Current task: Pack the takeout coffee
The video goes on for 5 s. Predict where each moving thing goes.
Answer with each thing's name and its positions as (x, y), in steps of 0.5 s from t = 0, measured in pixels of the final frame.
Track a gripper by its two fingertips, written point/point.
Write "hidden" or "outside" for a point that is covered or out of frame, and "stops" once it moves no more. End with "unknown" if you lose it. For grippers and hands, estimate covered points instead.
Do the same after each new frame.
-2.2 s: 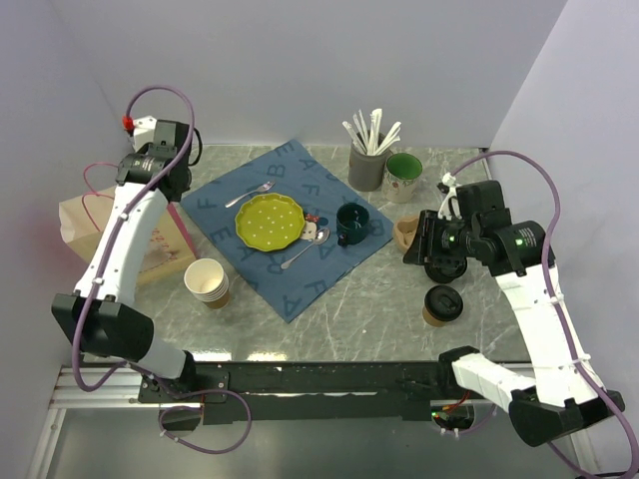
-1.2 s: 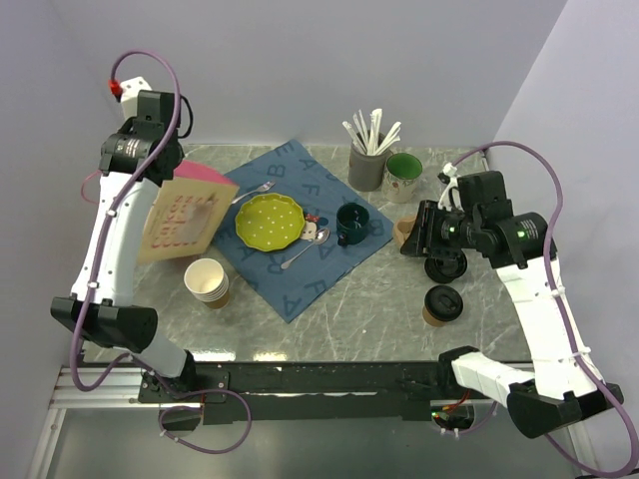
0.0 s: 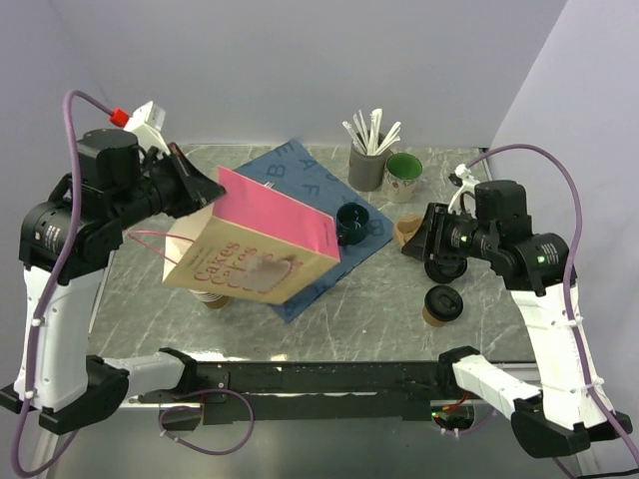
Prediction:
paper bag with pink handles: (252, 238) (276, 275) (307, 298) (334, 299) stops
robot's left gripper: (224, 190)/(224, 190) (274, 242)/(274, 242) (319, 261)/(338, 255) (305, 233)/(337, 226) (269, 270)/(299, 266) (284, 269)/(294, 269) (279, 267)/(309, 268) (254, 265)/(294, 266) (249, 268)/(288, 268) stops
robot's right gripper: (403, 249)/(418, 251) (406, 255)/(420, 256) (407, 257)/(422, 258) (405, 258)/(422, 260) (411, 227)/(430, 230) (422, 209)/(443, 213) (425, 222)/(447, 225) (421, 229)/(442, 228) stops

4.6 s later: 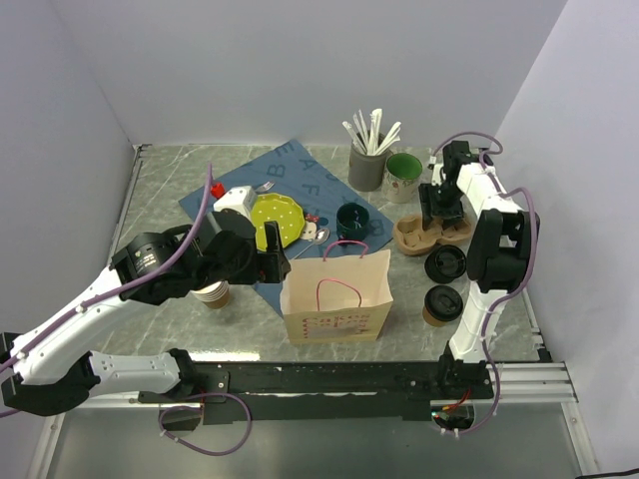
brown pulp cup carrier: (432, 231) (432, 231) (432, 231) (432, 231) (432, 231) (432, 231) (433, 230) (435, 229) (435, 229) (435, 229) (442, 204)
robot's right gripper: (424, 228)/(443, 228) (425, 227)/(442, 226) (426, 227)/(441, 227) (428, 225)/(440, 224) (427, 224)/(441, 223) (426, 228)/(440, 228) (429, 228)/(441, 228) (431, 225)/(443, 224) (430, 225)/(443, 225) (430, 225)/(442, 225) (437, 203)/(450, 203)

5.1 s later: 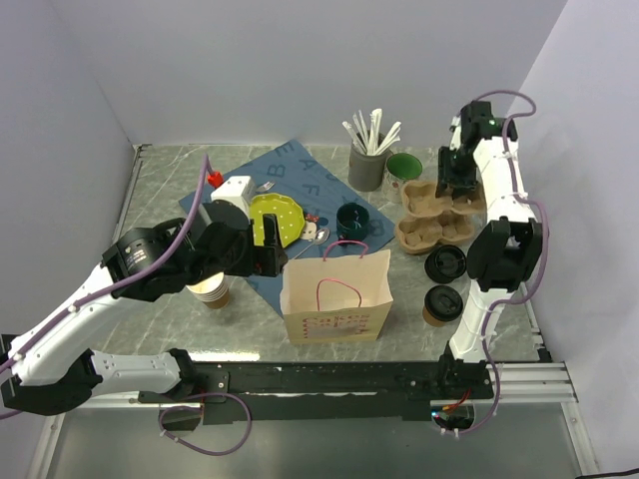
brown pulp cup carrier: (443, 198) (412, 185) (382, 234) (368, 263) (355, 255) (350, 261) stops
robot's left gripper: (245, 254)/(285, 257) (248, 264)/(287, 267) (246, 280)/(278, 279) (261, 275)/(290, 276) (271, 281)/(287, 281) (281, 279)/(284, 279) (277, 277)/(295, 277) (291, 271)/(304, 271) (306, 280)/(319, 279) (308, 296)/(321, 296) (307, 301)/(319, 302)
robot's right gripper: (438, 196)/(451, 198) (404, 163)/(417, 165) (398, 271)/(400, 271) (377, 251)/(380, 256) (362, 250)/(367, 256) (356, 259)/(364, 265) stops

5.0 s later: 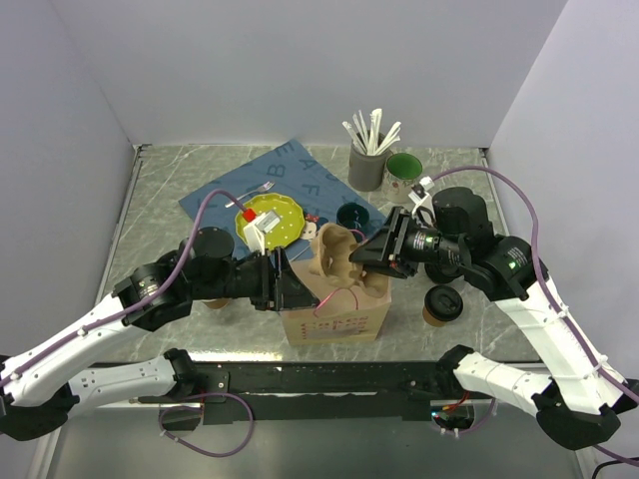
brown pulp cup carrier: (347, 260) (345, 256) (341, 267) (338, 275) (339, 277) (340, 279) (341, 279) (339, 275) (342, 280) stops
robot's left gripper: (306, 301)/(319, 302) (308, 309)/(320, 311) (298, 299)/(312, 301) (250, 281)/(268, 280) (262, 283)/(282, 281) (271, 284)/(288, 283) (288, 281)/(288, 281) stops
robot's right gripper: (351, 258)/(360, 265) (350, 254)/(359, 261) (343, 262)/(355, 268) (336, 271)/(350, 274) (332, 273)/(347, 275) (334, 274)/(349, 275) (336, 275)/(352, 277) (332, 269)/(347, 269) (338, 275)/(353, 276) stops

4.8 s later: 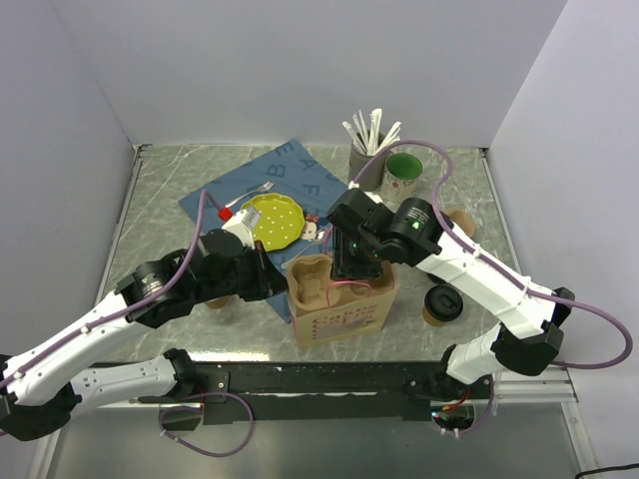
paper bag with pink handles: (342, 298) (340, 298) (342, 300) (343, 302) (339, 305) (343, 298) (354, 281) (357, 290) (357, 305) (353, 303) (358, 313)
brown pulp cup carrier: (341, 281) (341, 283) (342, 289) (342, 293) (341, 303) (348, 299) (361, 279) (360, 300) (355, 313) (351, 312) hidden
robot's left gripper: (290, 284)/(290, 284) (289, 285)/(289, 285) (288, 283)/(288, 283) (292, 289)/(292, 289) (291, 294)/(291, 294) (289, 293)/(289, 293) (286, 281)/(299, 283) (300, 280)/(305, 281) (307, 284)/(307, 284) (301, 280)/(301, 280) (300, 280)/(300, 280)
robot's right gripper: (334, 276)/(350, 276) (333, 278)/(349, 278) (340, 285)/(356, 285) (338, 287)/(353, 287) (331, 297)/(359, 296) (325, 283)/(353, 283) (351, 270)/(374, 272) (354, 283)/(376, 284) (350, 310)/(375, 309) (351, 313)/(374, 307) (346, 307)/(365, 302)

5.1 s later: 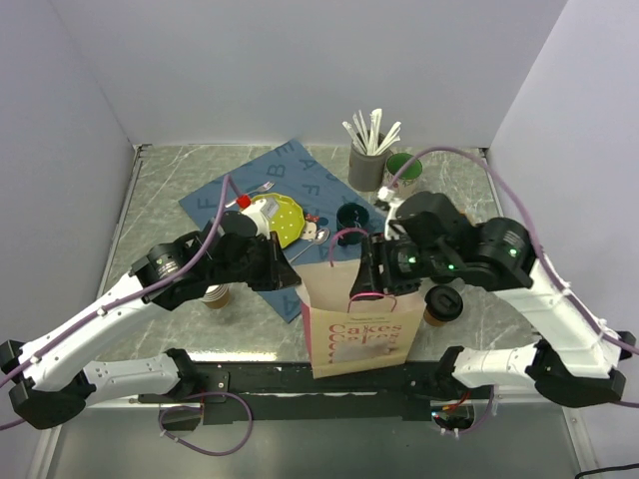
paper bag with pink handles: (360, 317) (349, 314) (350, 307) (352, 302) (353, 302) (345, 319) (344, 315) (342, 312) (342, 302) stops
robot's left gripper: (299, 280)/(299, 280) (304, 279)/(304, 279) (305, 280)/(305, 280) (288, 273)/(306, 275) (303, 273)/(304, 273) (308, 267)/(308, 267) (308, 269)/(308, 269) (303, 266)/(303, 266) (295, 270)/(297, 270) (280, 274)/(300, 278) (271, 273)/(294, 277)
robot's right gripper: (351, 296)/(372, 292) (361, 288)/(379, 289) (357, 265)/(375, 267) (387, 251)/(407, 255) (399, 267)/(415, 269) (404, 258)/(430, 259) (406, 262)/(431, 262) (416, 251)/(444, 259) (427, 289)/(458, 302) (430, 296)/(460, 311) (432, 290)/(460, 306)

